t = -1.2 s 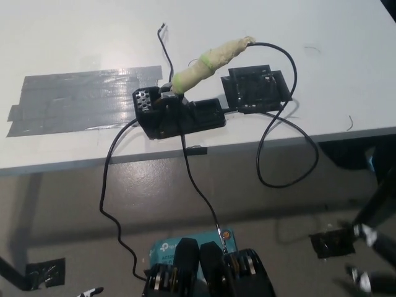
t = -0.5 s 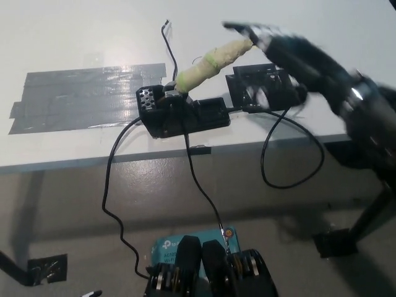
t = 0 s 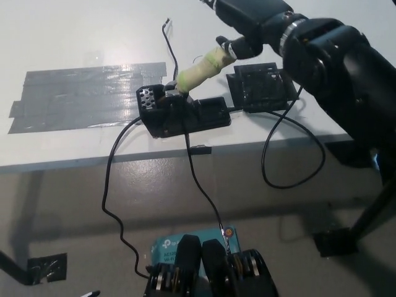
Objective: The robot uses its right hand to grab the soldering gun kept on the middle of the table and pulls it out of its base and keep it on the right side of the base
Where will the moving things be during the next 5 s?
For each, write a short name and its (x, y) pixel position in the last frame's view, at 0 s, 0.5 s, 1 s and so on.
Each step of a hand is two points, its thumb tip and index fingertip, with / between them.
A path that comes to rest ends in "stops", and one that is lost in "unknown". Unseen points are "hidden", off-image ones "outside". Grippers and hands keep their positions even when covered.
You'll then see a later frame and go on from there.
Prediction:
soldering iron with yellow-green wrapped handle: (210, 64) (209, 64) (210, 64) (213, 65) (213, 68) (235, 55) (258, 27) (274, 54) (281, 90) (279, 109) (282, 110)
right robot hand: (218, 39)/(193, 0) (222, 67)/(180, 19) (235, 86)/(200, 45) (241, 81)/(210, 41) (241, 77)/(212, 44) (264, 57)/(242, 34) (291, 29)/(273, 5) (305, 57)/(290, 33) (312, 95)/(299, 67) (314, 113)/(302, 81) (319, 112)/(311, 75)
left robot hand: (81, 296)/(100, 292) (85, 296)/(105, 295) (91, 296)/(111, 293) (97, 296)/(118, 291) (102, 296)/(123, 290) (101, 296)/(123, 291) (103, 296)/(124, 295) outside outside (107, 296)/(128, 296) (106, 296)/(127, 295)

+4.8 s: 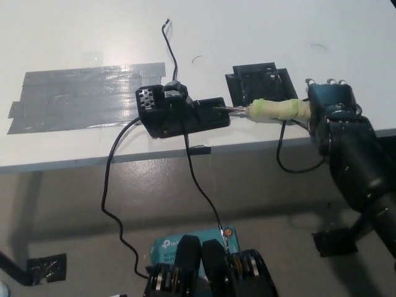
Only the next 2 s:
soldering iron with yellow-green wrapped handle: (281, 110) (284, 110) (286, 119) (285, 122) (285, 122)
right robot hand: (317, 113)/(308, 82) (321, 112)/(316, 64) (324, 98)/(326, 32) (373, 188)/(383, 156) (382, 242)/(391, 215)
left robot hand: (106, 296)/(127, 295) outside outside outside (102, 296)/(118, 285)

